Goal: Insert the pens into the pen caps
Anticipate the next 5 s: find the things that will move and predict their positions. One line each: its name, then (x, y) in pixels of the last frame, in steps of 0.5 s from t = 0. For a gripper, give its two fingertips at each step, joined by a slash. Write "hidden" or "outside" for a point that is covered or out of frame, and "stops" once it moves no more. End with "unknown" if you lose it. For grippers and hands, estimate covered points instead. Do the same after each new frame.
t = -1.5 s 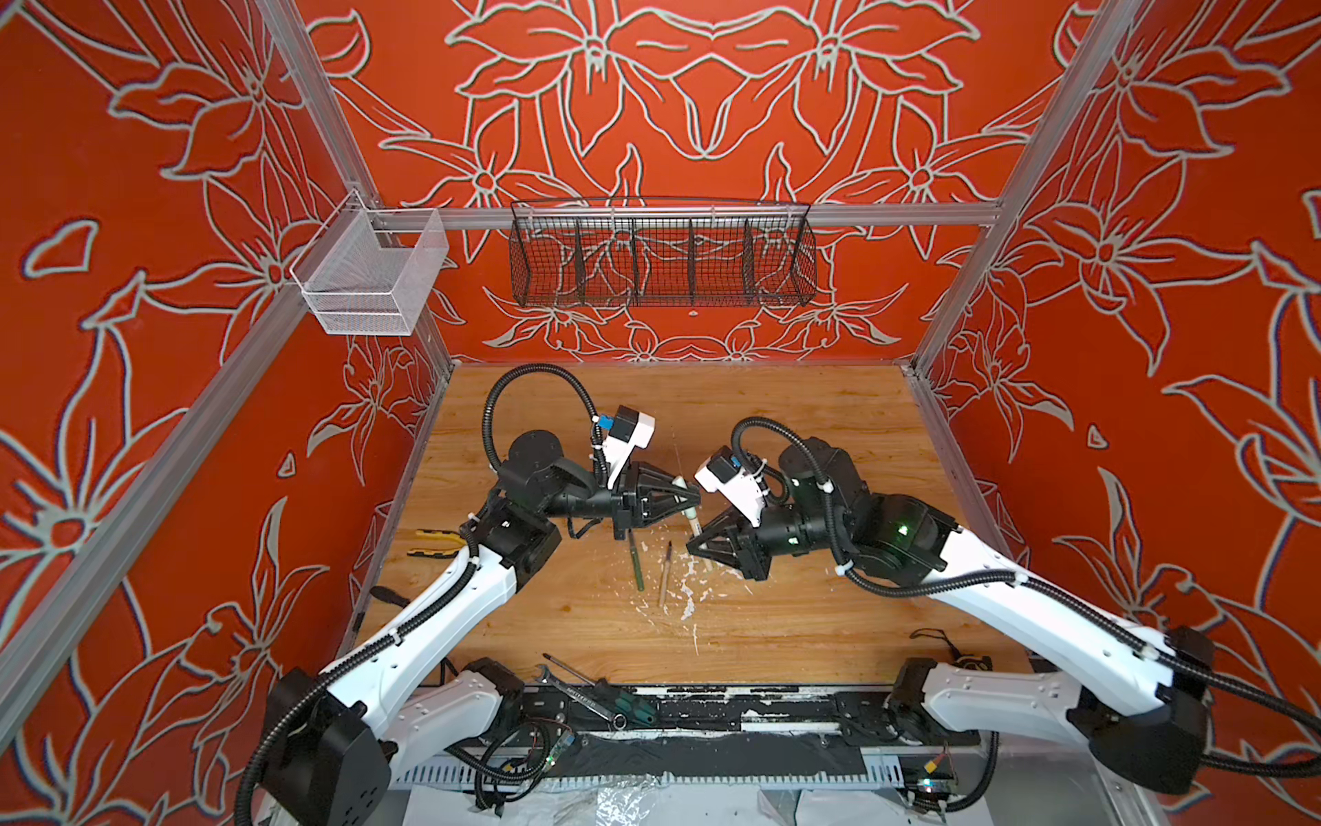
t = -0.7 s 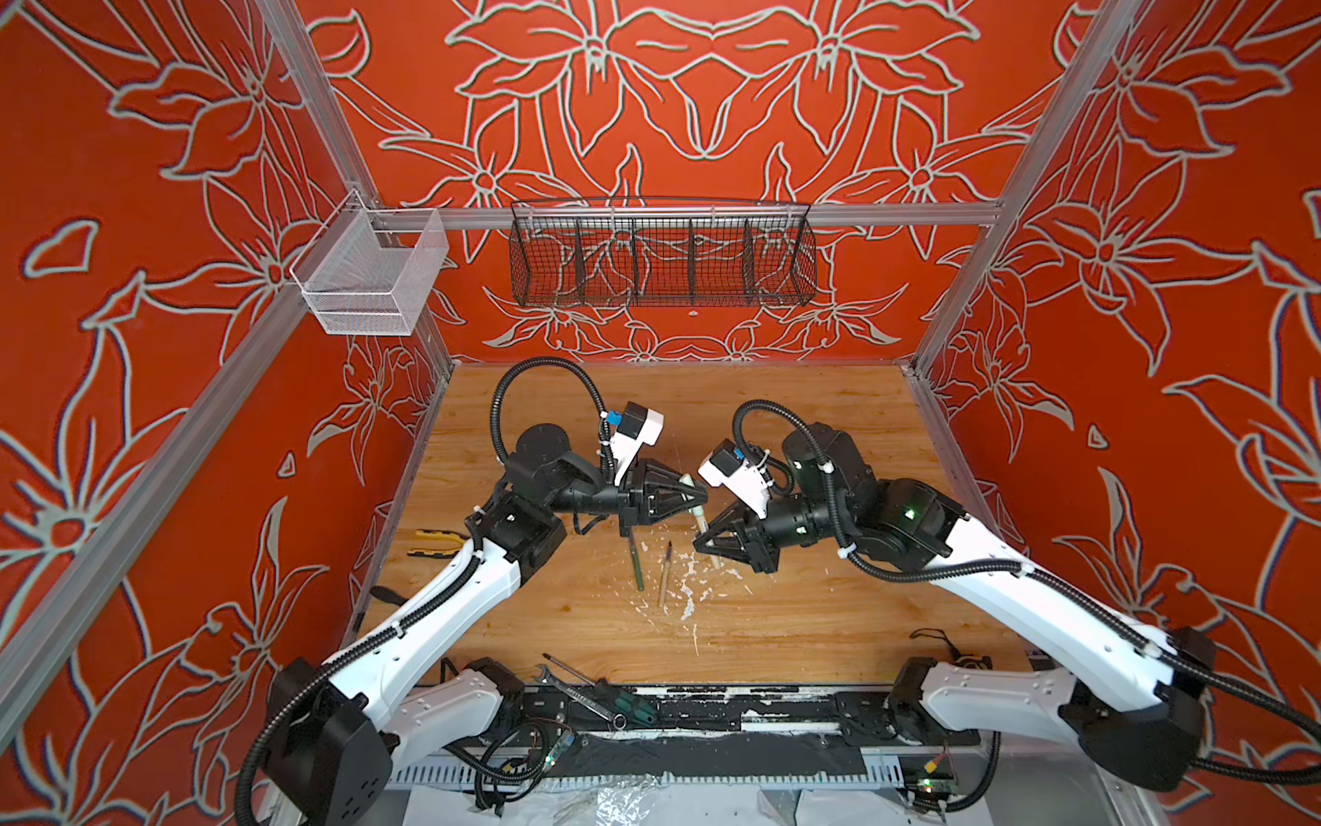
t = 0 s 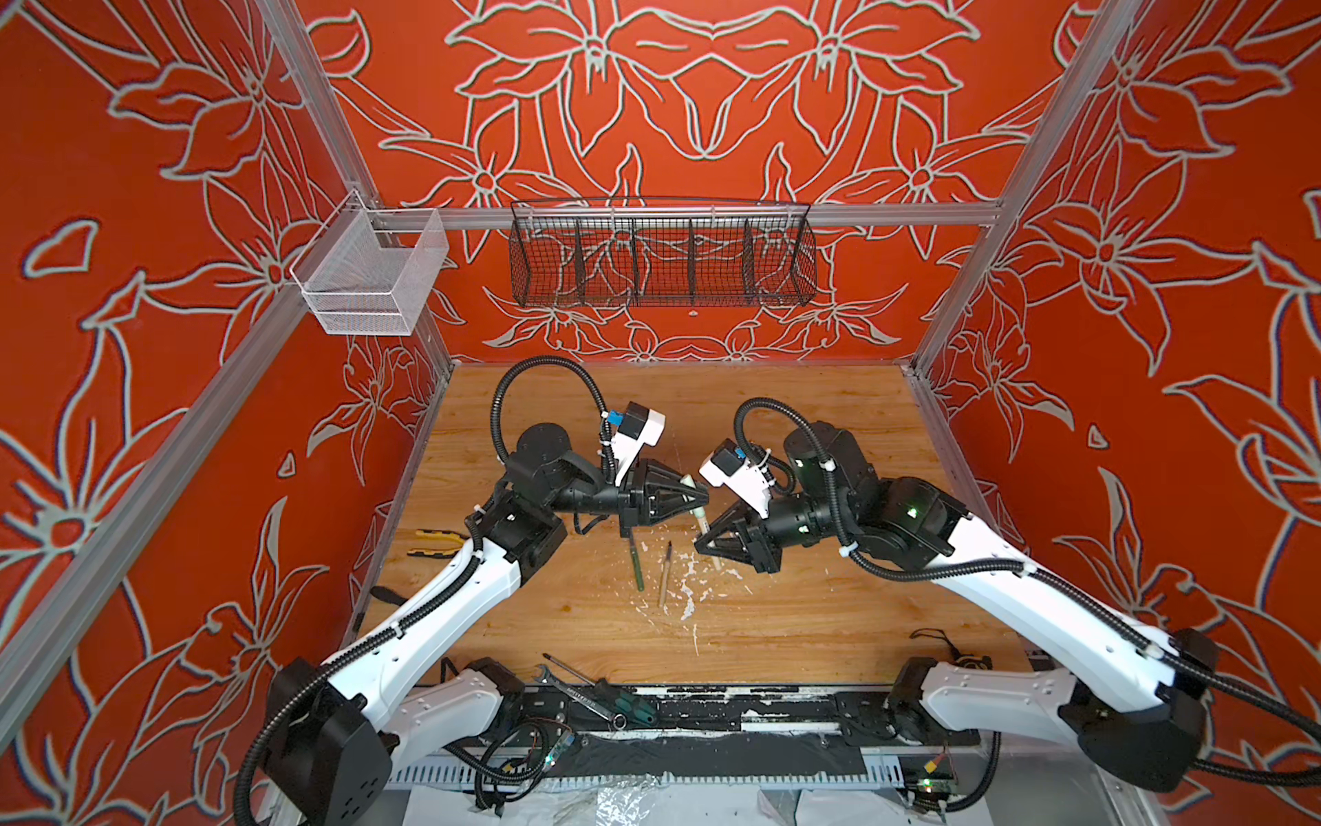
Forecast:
beige capped pen: (698, 506) hidden hidden hidden hidden hidden (852, 496) stops
left gripper: (706, 491)/(706, 502) (687, 496)/(694, 520) (669, 500)/(681, 539) (650, 504)/(669, 558) (651, 504)/(669, 555) (652, 504)/(670, 552) (650, 503)/(670, 548) (632, 501)/(663, 540) (592, 511)/(630, 534) (591, 522)/(595, 531) (586, 522)/(590, 531)
right gripper: (698, 539)/(696, 547) (736, 525)/(738, 533) (775, 511)/(780, 518) (813, 498)/(822, 504) (824, 500)/(836, 505) (834, 502)/(850, 505) (837, 500)/(860, 501) (796, 494)/(830, 495) (698, 537)/(713, 552) (654, 568)/(670, 581) (663, 516)/(682, 520)

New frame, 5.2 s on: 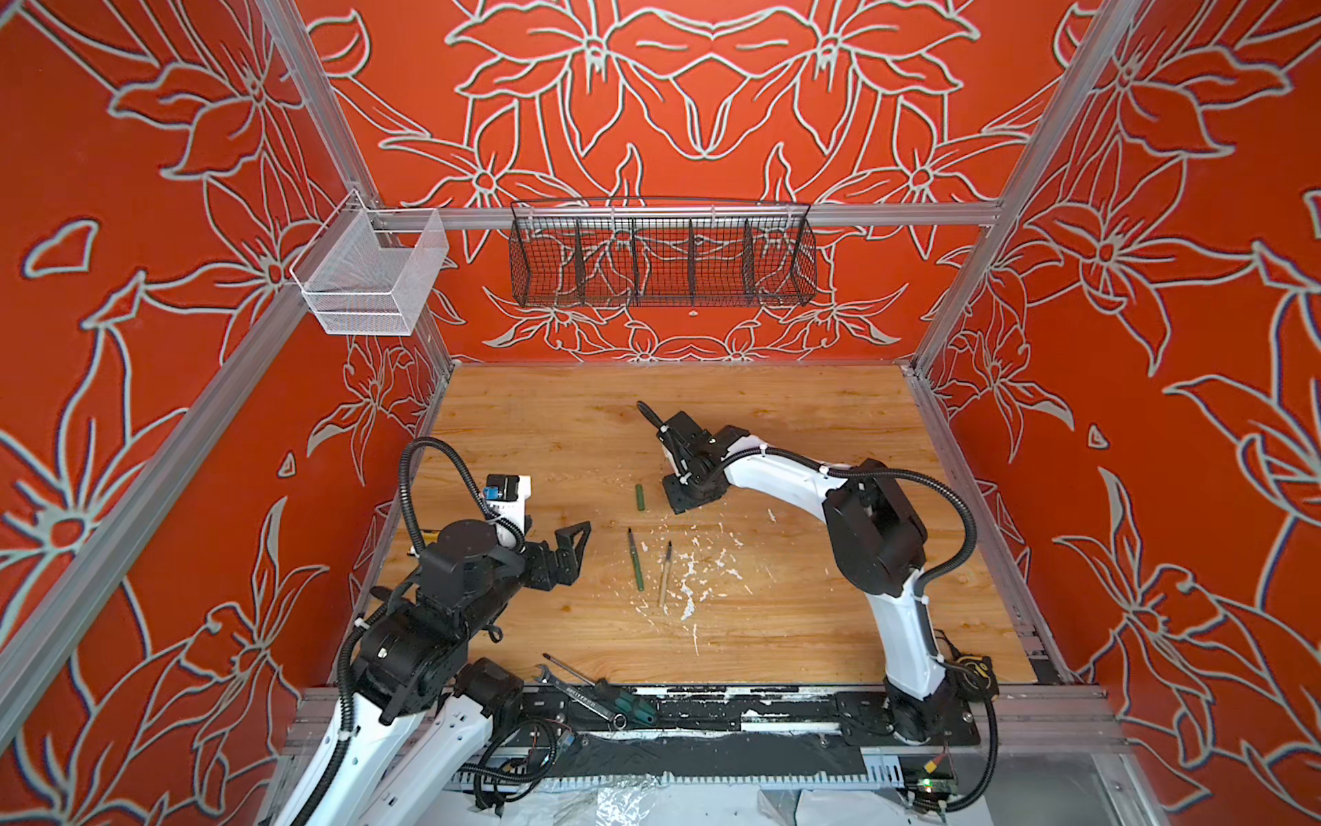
left gripper: (586, 522)/(590, 531) (588, 522)/(592, 531) (590, 522)/(594, 531) (608, 518)/(612, 527) (614, 515)/(617, 523) (615, 514)/(617, 522) (615, 517)/(617, 525) (616, 520)/(619, 528) (637, 517)/(639, 525) (656, 513)/(658, 521) (654, 510)/(656, 519)
right gripper: (669, 506)/(685, 510) (672, 509)/(684, 513) (675, 512)/(683, 516) (675, 512)/(683, 516) (675, 512)/(683, 516) (671, 512)/(679, 516) (669, 514)/(677, 518) (669, 517)/(677, 521) (670, 522)/(676, 529) (665, 531)/(669, 540) (652, 536)/(655, 545)

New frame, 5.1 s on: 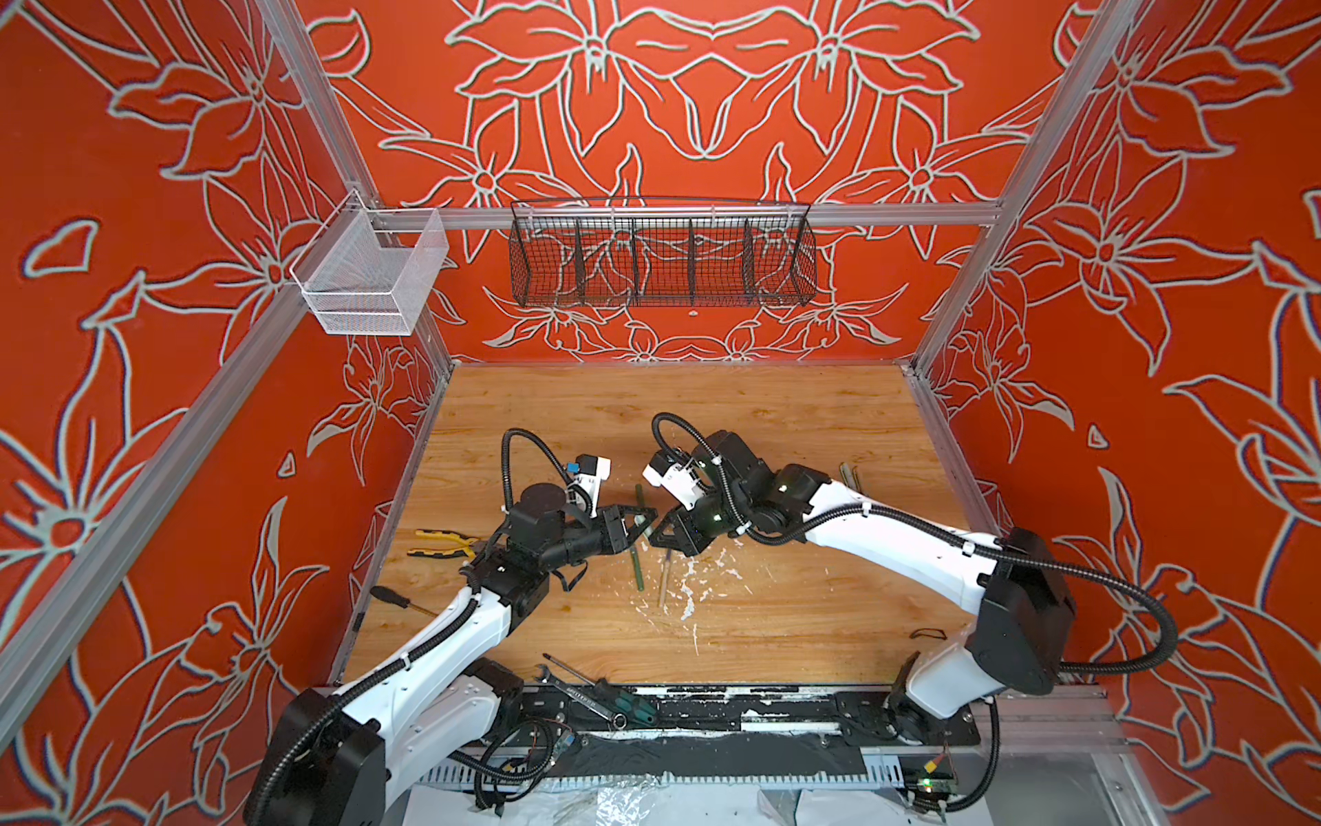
light green pen cap: (646, 529) (637, 525) (611, 519) (600, 524) (595, 523) (569, 519) (565, 527) (583, 529) (622, 530) stops
left gripper: (652, 510)/(654, 518) (643, 505)/(645, 513) (617, 497)/(619, 505) (606, 499)/(608, 507) (599, 498)/(601, 506) (573, 492)/(575, 500) (569, 498)/(571, 506) (589, 502)/(591, 510) (632, 507)/(634, 515) stops
right gripper: (650, 537)/(652, 545) (645, 539)/(656, 549) (658, 564)/(671, 574) (657, 589)/(669, 598) (663, 596)/(672, 603) (658, 595)/(666, 601) (656, 593)/(664, 599) (681, 592)/(689, 599) (673, 590)/(675, 597) stops

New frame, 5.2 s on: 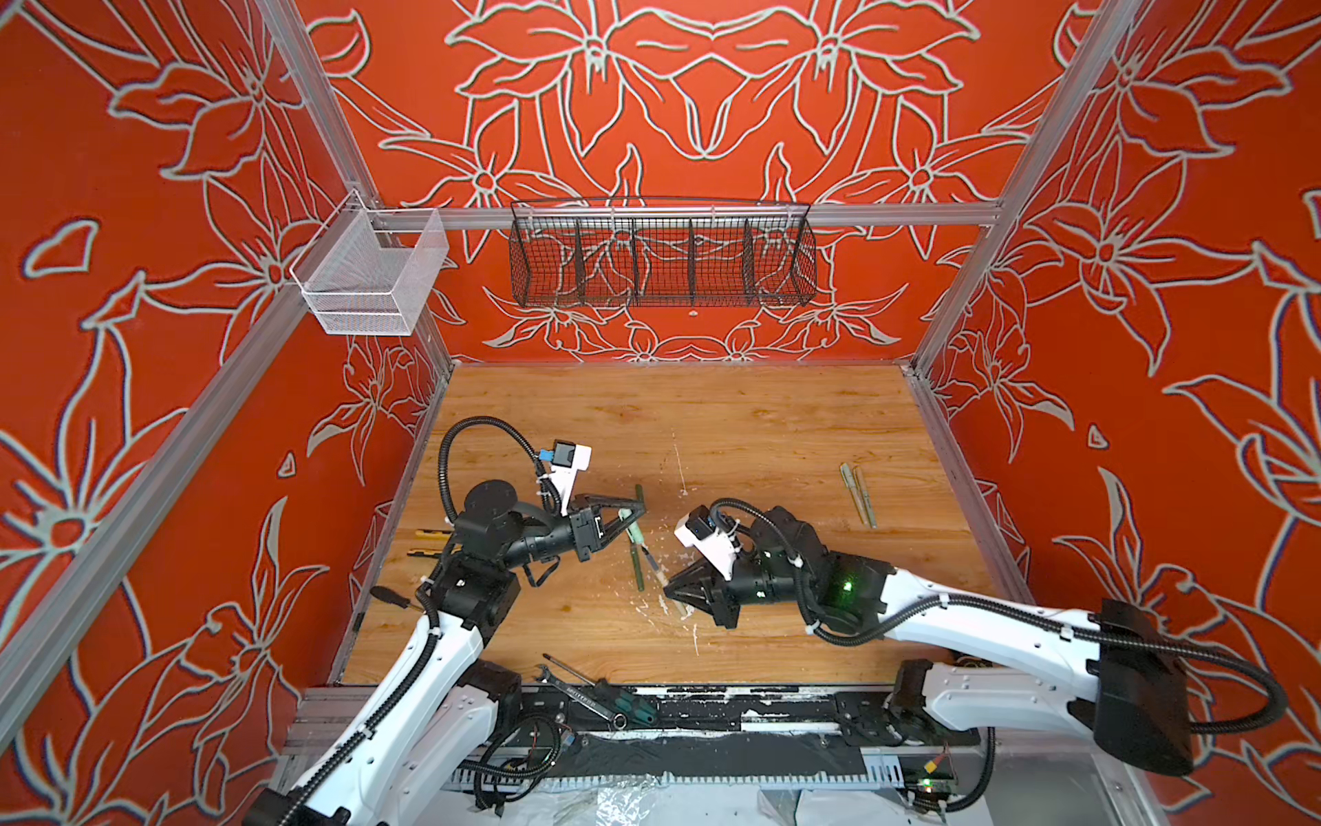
light green pen cap: (632, 527) (630, 526) (621, 521) (630, 524) (632, 522) (634, 522) (634, 522) (638, 522) (642, 505) (639, 495) (634, 492)
tan pen: (656, 568) (658, 564) (658, 566) (658, 565) (654, 559) (654, 555) (650, 548) (649, 542) (652, 528) (649, 520) (644, 516)
right gripper: (667, 586)/(667, 595) (667, 580)/(667, 589) (667, 580)/(667, 589) (666, 580)/(666, 588) (663, 576)/(663, 584) (662, 571)/(662, 579) (660, 563)/(660, 571) (657, 555)/(657, 564) (658, 542)/(658, 550) (655, 534)/(655, 543) (651, 531)/(651, 539)

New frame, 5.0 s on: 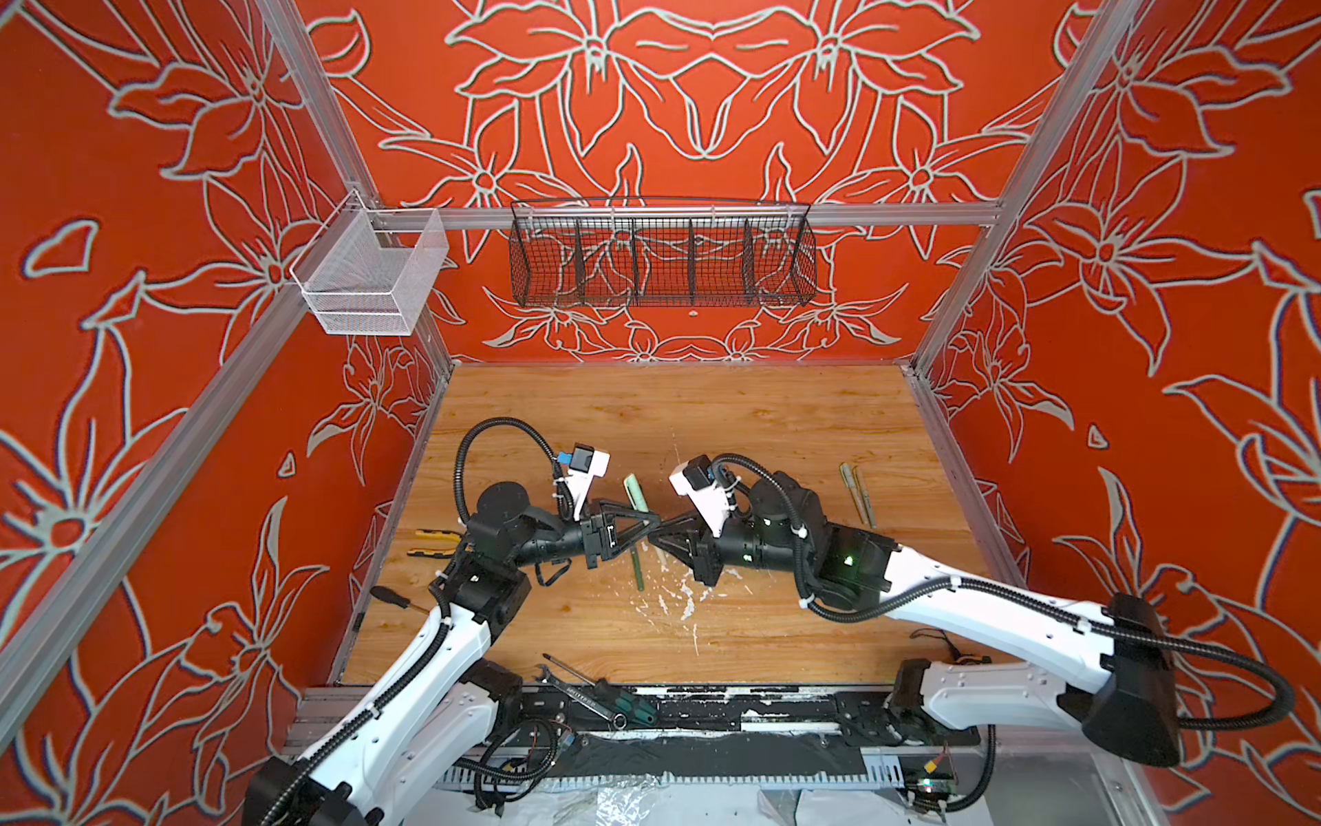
light green pen cap: (634, 491) (630, 487) (627, 485) (634, 484) (636, 491) (640, 498) (646, 503) (652, 503) (652, 493) (656, 480) (680, 470)
tan pen: (644, 516) (640, 515) (638, 516) (643, 515) (648, 519) (652, 525) (658, 530) (665, 530) (667, 520) (669, 508) (689, 498)
left gripper: (654, 514)/(658, 522) (654, 511)/(658, 520) (652, 510)/(656, 520) (641, 502)/(658, 523) (647, 496)/(654, 508) (654, 500)/(656, 508) (660, 505)/(663, 513) (668, 506)/(670, 514) (669, 496)/(671, 505) stops
right gripper: (650, 531)/(650, 539) (646, 534)/(646, 542) (640, 539)/(640, 547) (644, 538)/(644, 546) (648, 542)/(646, 550) (652, 549)/(650, 558) (658, 557)/(656, 565) (663, 557)/(661, 565) (665, 547)/(663, 555) (664, 534)/(662, 542) (680, 522)/(678, 530)

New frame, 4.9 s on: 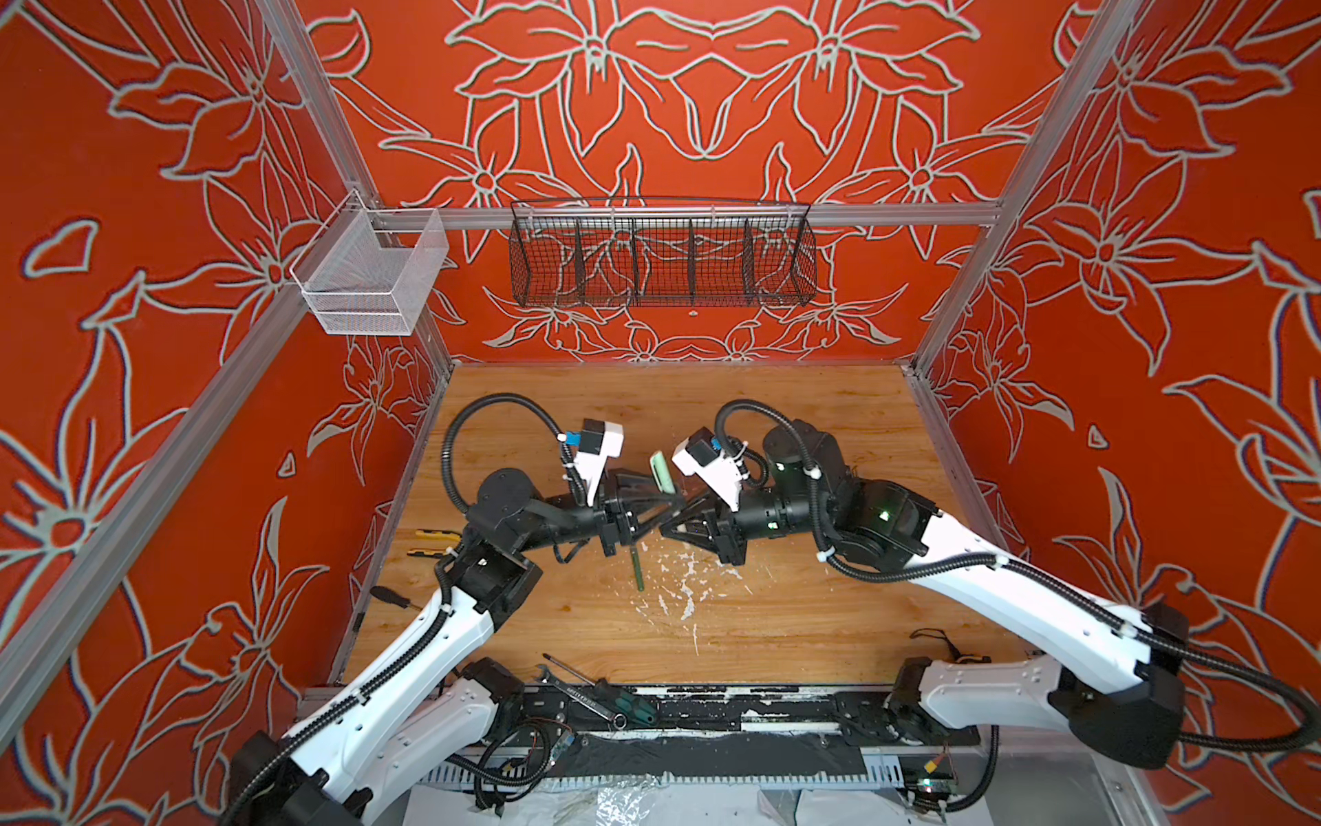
light green pen cap: (660, 471) (757, 467) hidden hidden hidden (805, 471) (805, 471) (805, 471) (805, 471) hidden (805, 471)
tan pen: (671, 500) (762, 494) hidden hidden (824, 502) (815, 498) (815, 498) (815, 498) (815, 498) hidden hidden
left gripper: (671, 491)/(677, 506) (648, 485)/(665, 508) (630, 494)/(652, 522) (631, 494)/(656, 516) (627, 494)/(656, 508) (609, 499)/(628, 506) (598, 501)/(604, 508) (577, 500)/(583, 508) (564, 501)/(570, 510) (574, 506)/(580, 514) (578, 508)/(584, 516)
right gripper: (663, 525)/(660, 533) (749, 510)/(749, 518) (795, 510)/(803, 516) (810, 504)/(821, 507) (813, 502)/(842, 498) (734, 522)/(758, 529) (654, 551)/(670, 568) (618, 559)/(635, 574) (626, 528)/(642, 541) (638, 498)/(653, 508) (636, 506)/(650, 512)

